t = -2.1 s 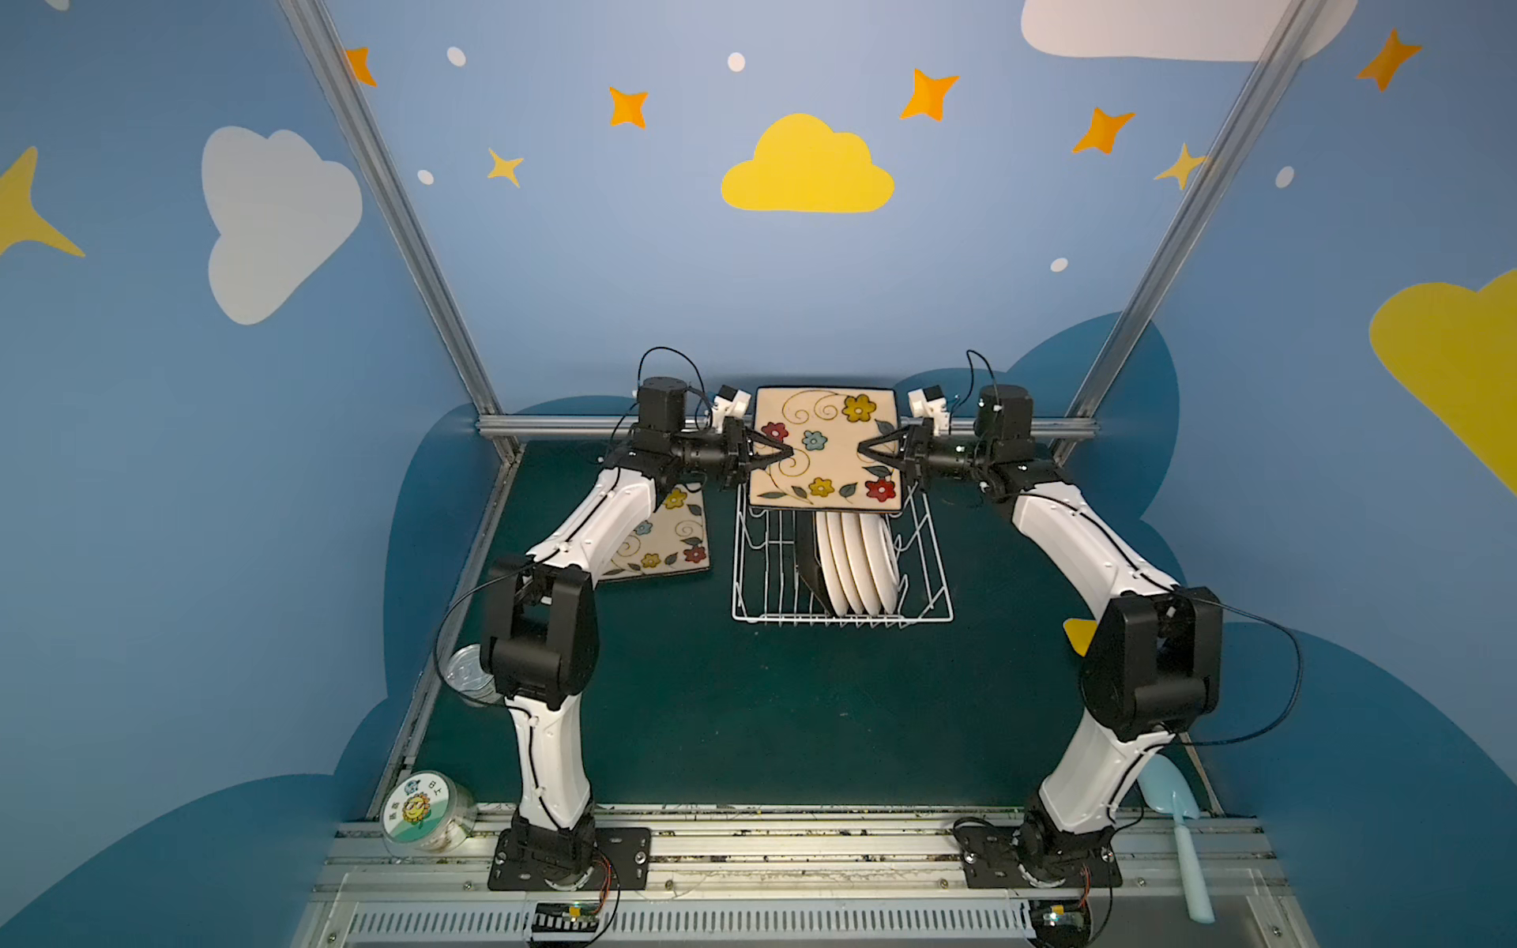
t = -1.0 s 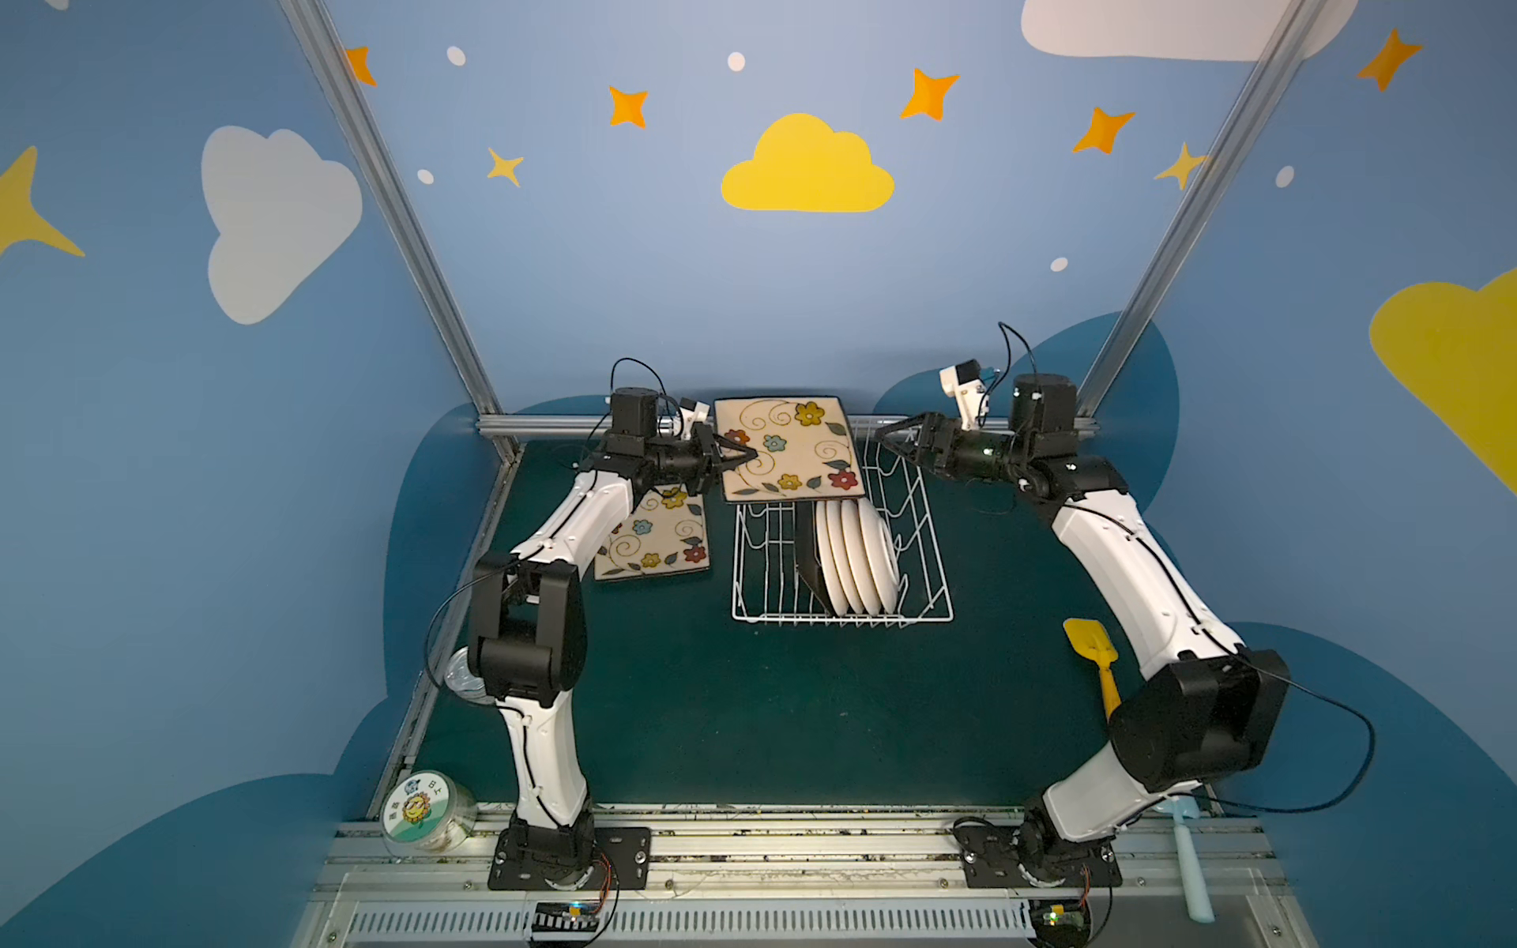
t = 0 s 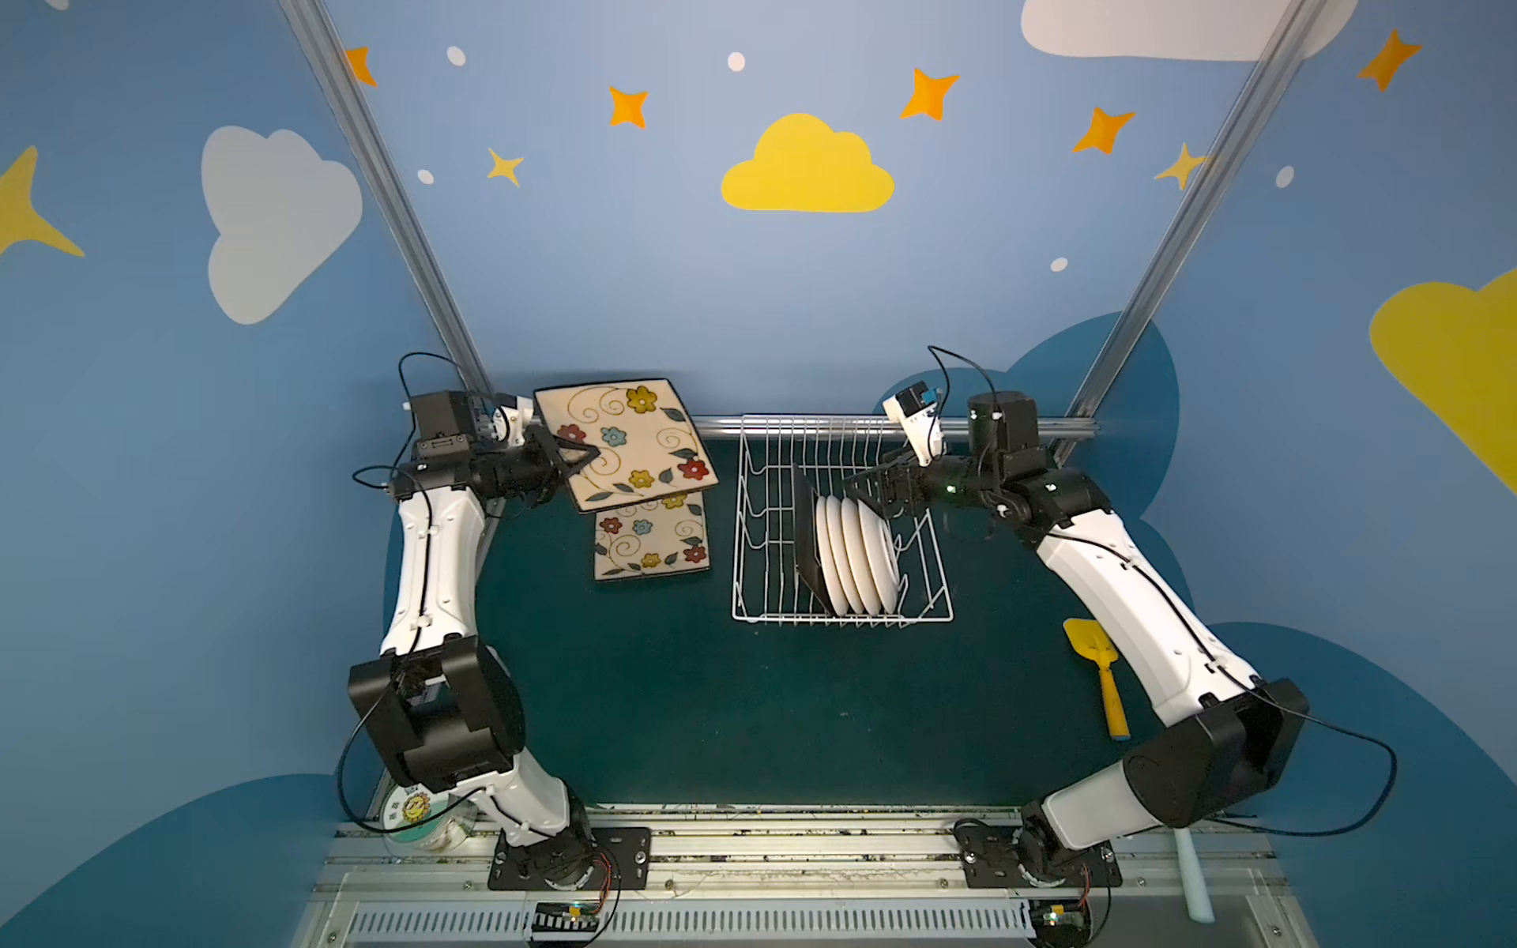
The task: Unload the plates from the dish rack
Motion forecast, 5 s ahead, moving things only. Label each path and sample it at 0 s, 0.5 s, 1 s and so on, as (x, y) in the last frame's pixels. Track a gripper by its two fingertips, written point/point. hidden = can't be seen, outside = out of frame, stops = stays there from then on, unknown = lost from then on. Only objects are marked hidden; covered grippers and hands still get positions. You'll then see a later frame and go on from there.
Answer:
square floral plate: (626, 443) (626, 497) (630, 513) (636, 518) (643, 521) (643, 518) (642, 520) stops
robot's left gripper: (593, 456)/(595, 452) (591, 508)/(595, 505) (596, 519)/(600, 516) (603, 524)/(607, 521) (613, 528)/(616, 525) (613, 520)/(616, 517) (610, 523)/(615, 518) (604, 541)/(612, 532) (597, 540)/(606, 531) (586, 537)/(598, 526) (572, 530)/(595, 508)
robot's right gripper: (846, 483)/(881, 461) (841, 486)/(878, 462) (832, 491)/(868, 468) (827, 497)/(863, 473) stops

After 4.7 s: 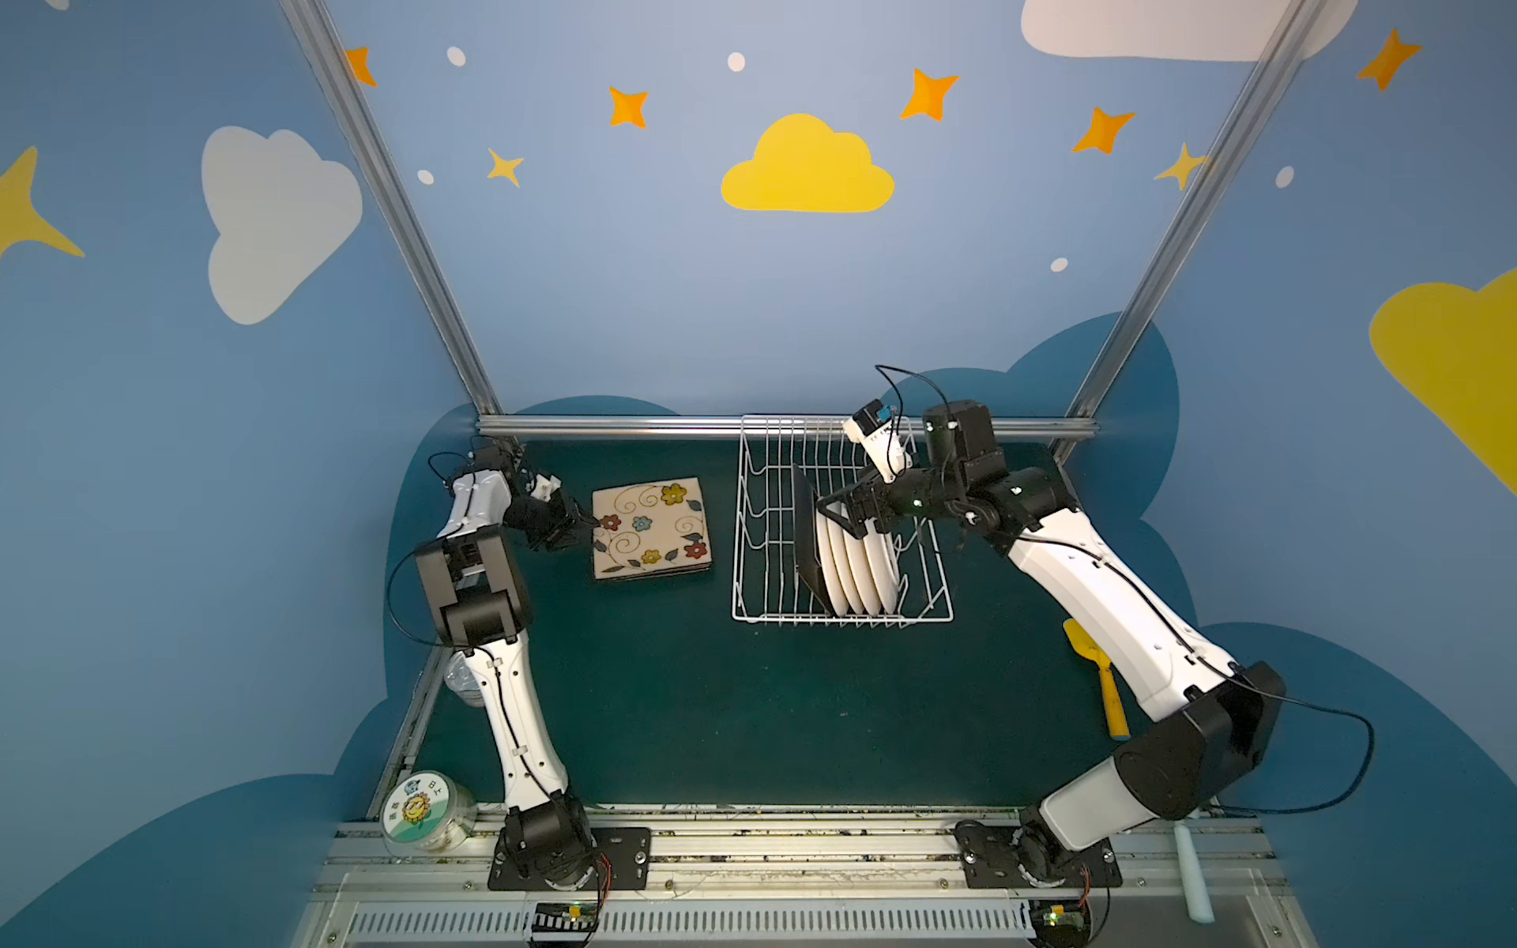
robot's left gripper: (582, 538)/(596, 525) (562, 504)/(591, 479) (593, 459)/(633, 437) (658, 463)/(705, 454) (742, 489)/(788, 484) (787, 513)/(816, 507) (794, 517)/(808, 514) (793, 520)/(809, 517) (800, 521)/(813, 519) stops
robot's right gripper: (820, 505)/(856, 477) (821, 504)/(858, 476) (826, 507)/(865, 479) (838, 520)/(879, 490) (856, 526)/(898, 496) (871, 531)/(916, 503) stops

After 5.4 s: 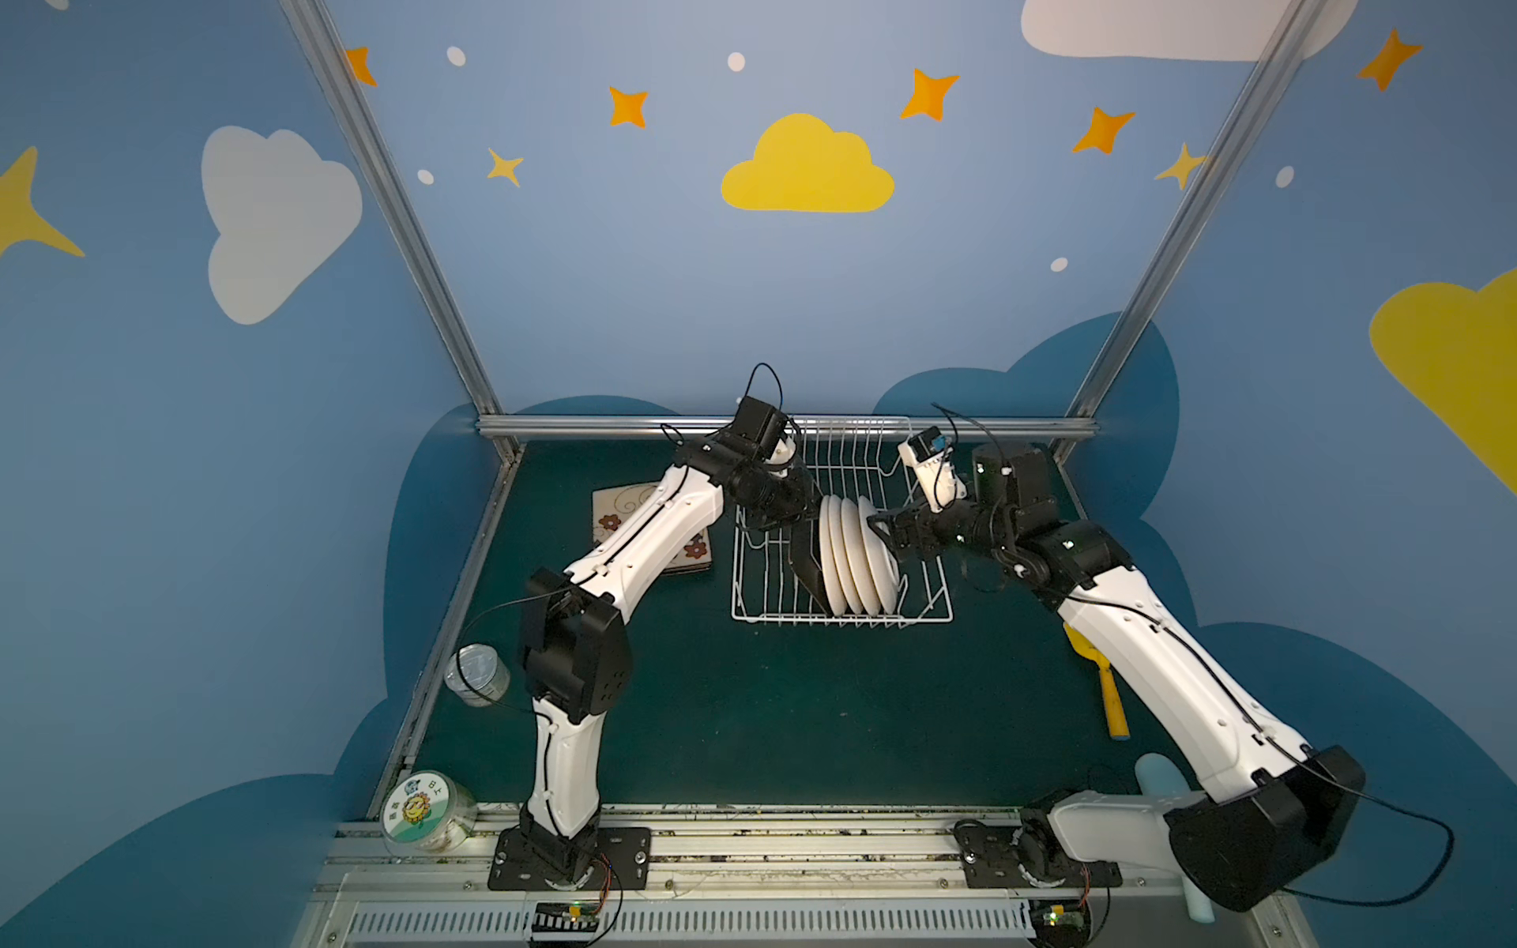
square black plate: (806, 533) (804, 524) (792, 510) (776, 484) (763, 452) (755, 438) (756, 445) (771, 458) (780, 476) (795, 476) (801, 474)
robot's left gripper: (808, 513)/(812, 511) (803, 500)/(807, 499) (788, 485)/(793, 484) (778, 474)/(782, 473) (763, 434)/(767, 434) (748, 445)/(752, 447) (748, 451)/(752, 454) (763, 480)/(765, 485) (776, 498)/(777, 503) (801, 504)/(801, 509) (803, 502)/(803, 506)
robot's right gripper: (872, 520)/(917, 493) (871, 517)/(916, 491) (868, 512)/(914, 487) (864, 506)/(909, 483) (856, 497)/(901, 480) (870, 462)/(912, 464) (878, 450)/(911, 475) (860, 443)/(881, 481) (851, 441)/(867, 475) (832, 458)/(843, 480) (836, 463)/(837, 466)

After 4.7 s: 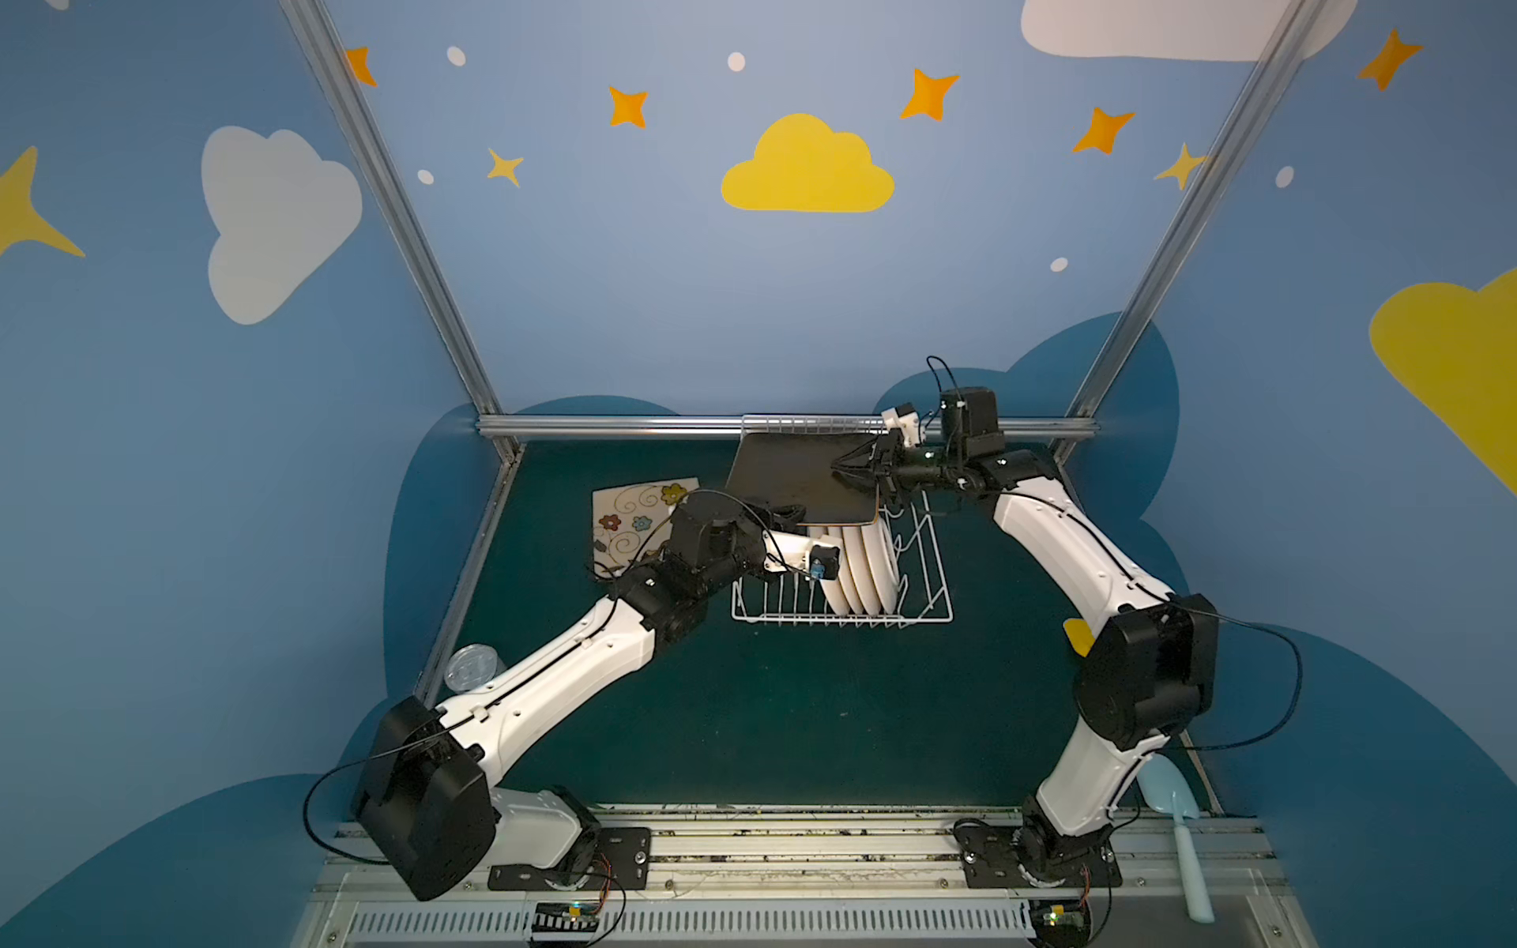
square black plate: (801, 476) (802, 473) (808, 465) (824, 446) (831, 448) (832, 457) (831, 458) (827, 460) (823, 460) (821, 462) (792, 454)
robot's left gripper: (801, 505)/(802, 509) (804, 499)/(804, 505) (795, 459)/(804, 518) (720, 437)/(766, 491) (696, 413)/(745, 418) (759, 466)/(778, 442) (785, 463)/(795, 448) (787, 460)/(791, 454) (787, 462)/(790, 459) (783, 460)/(785, 457) (762, 458)/(764, 454)
robot's right gripper: (832, 464)/(838, 477) (837, 460)/(838, 464) (841, 455)/(842, 459) (863, 429)/(863, 433) (865, 440)/(866, 444) (867, 438)/(868, 441) (863, 441)/(864, 444) (858, 441)/(859, 444) (853, 443)/(853, 447) (850, 440)/(853, 451) (850, 434)/(861, 461)

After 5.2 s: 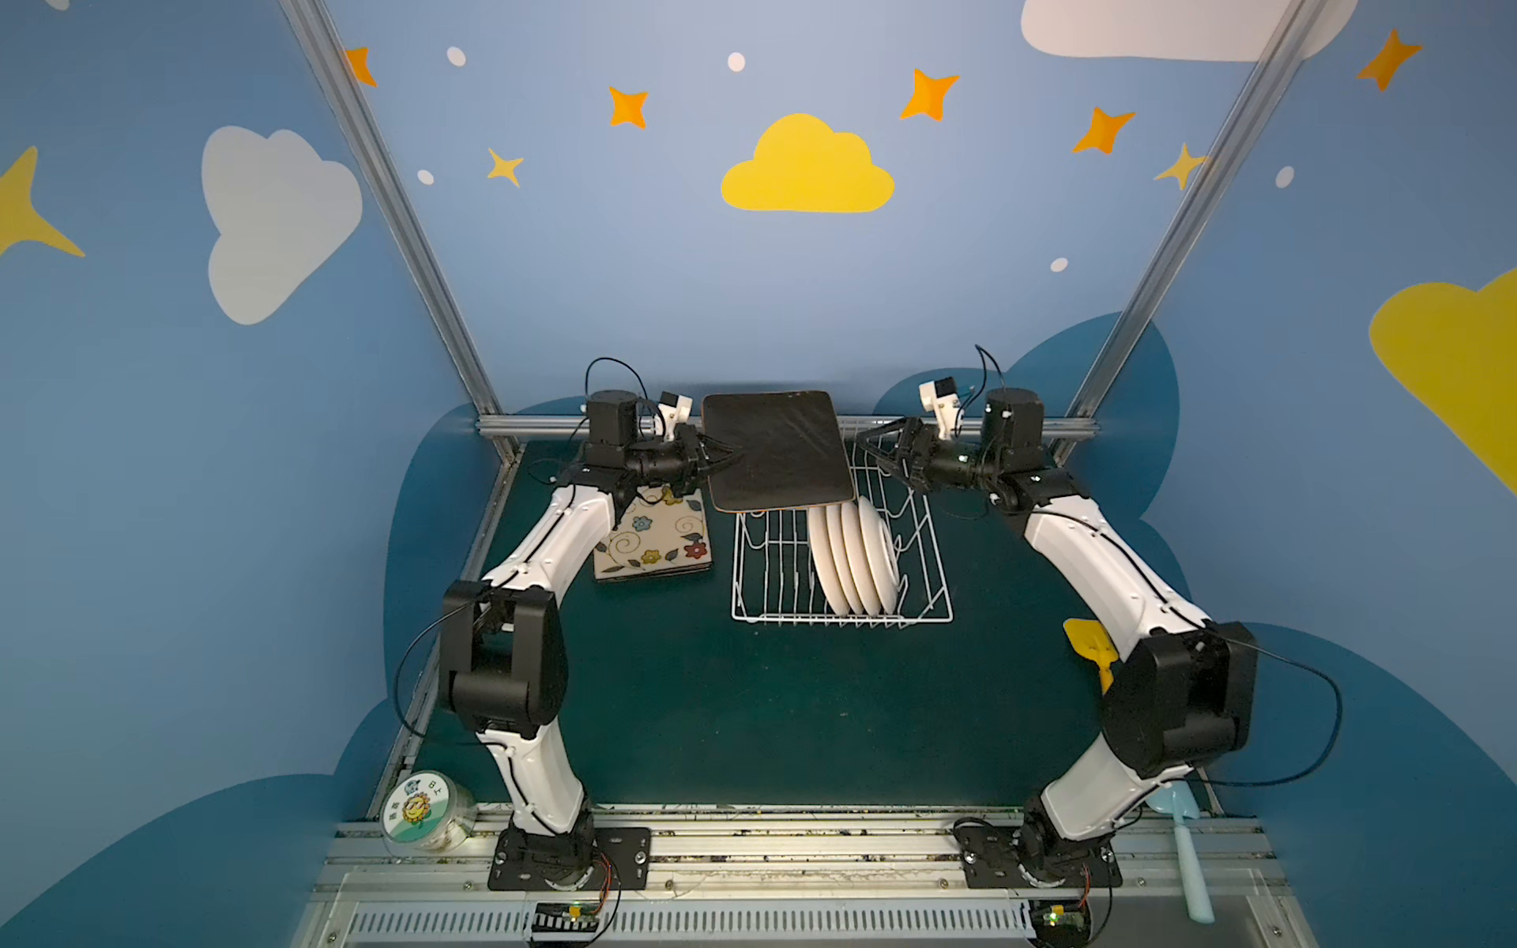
square black plate: (777, 450) (685, 434) (649, 475) (640, 495) (642, 507) (642, 512) (640, 514) stops
robot's left gripper: (738, 452)/(740, 449) (646, 439)/(648, 435) (605, 474)/(607, 471) (607, 501)/(610, 498) (611, 511)/(614, 508) (612, 513)/(614, 509) (611, 518)/(613, 515) (604, 529)/(611, 523) (600, 532)/(614, 516) (594, 532)/(615, 512) (561, 544)/(596, 520)
robot's right gripper: (858, 439)/(876, 458) (845, 467)/(876, 463) (828, 484)/(860, 470) (827, 492)/(857, 477) (831, 500)/(861, 484) (828, 502)/(859, 486) (828, 509)/(859, 493) stops

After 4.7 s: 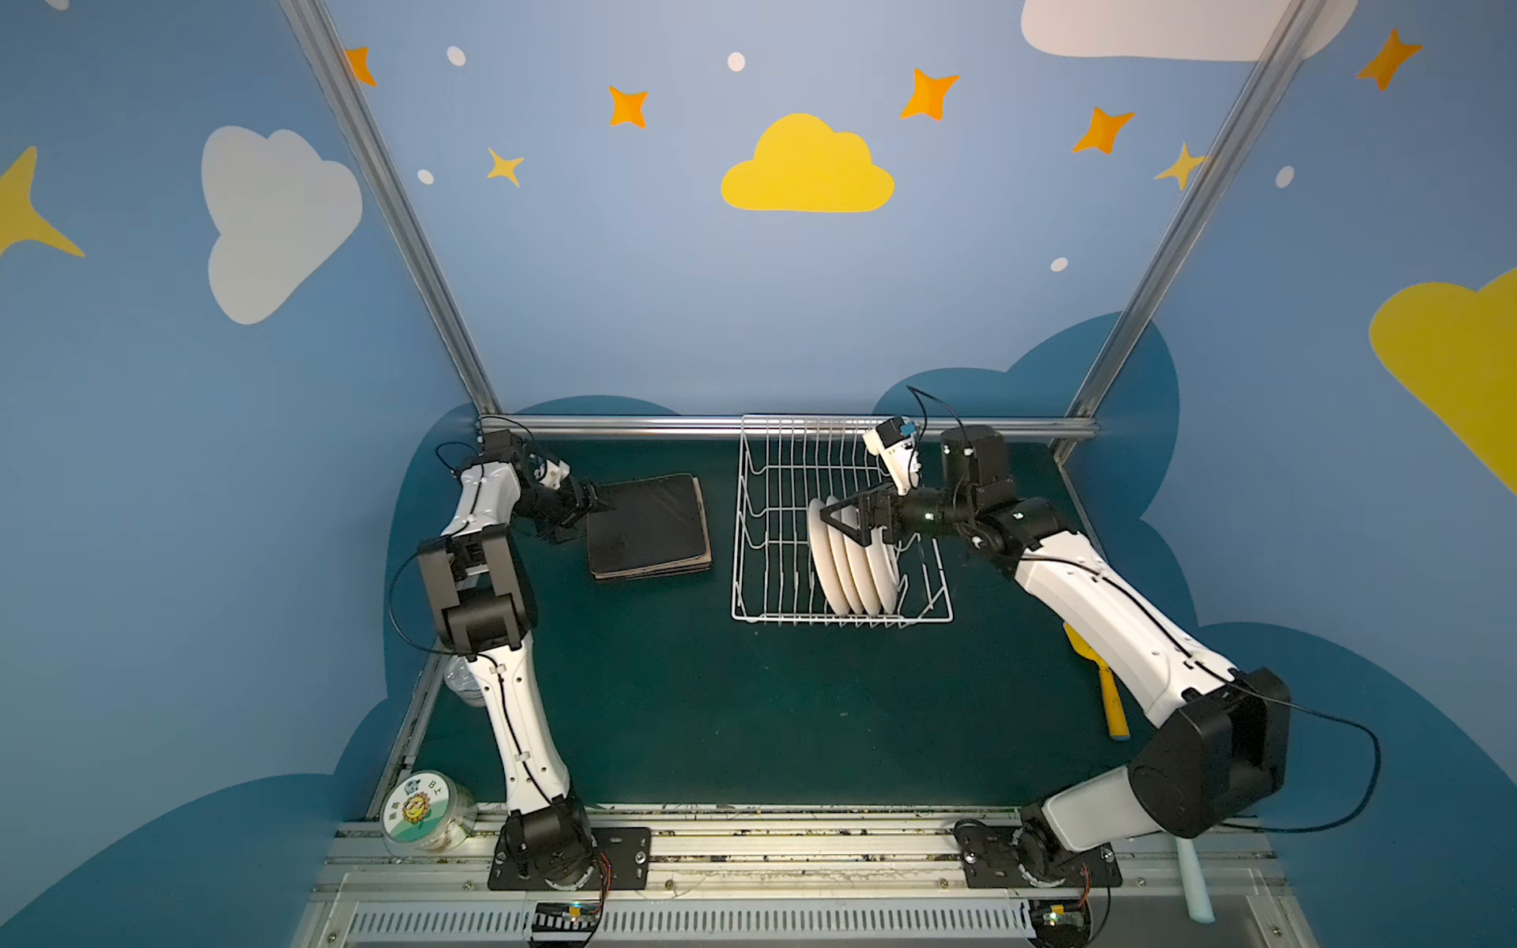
robot's left gripper: (584, 531)/(611, 509) (557, 545)/(594, 518) (571, 485)/(613, 461) (665, 498)/(704, 484) (758, 538)/(787, 527) (797, 534)/(813, 529) (807, 534)/(822, 529) (814, 537)/(824, 533) (829, 535)/(831, 535) (833, 530)/(834, 529) (821, 503)/(823, 502)
robot's right gripper: (823, 514)/(853, 499) (823, 514)/(854, 500) (832, 502)/(869, 492) (862, 491)/(904, 482) (872, 511)/(915, 500) (881, 517)/(925, 506) (883, 518)/(928, 507) (883, 517)/(928, 506) stops

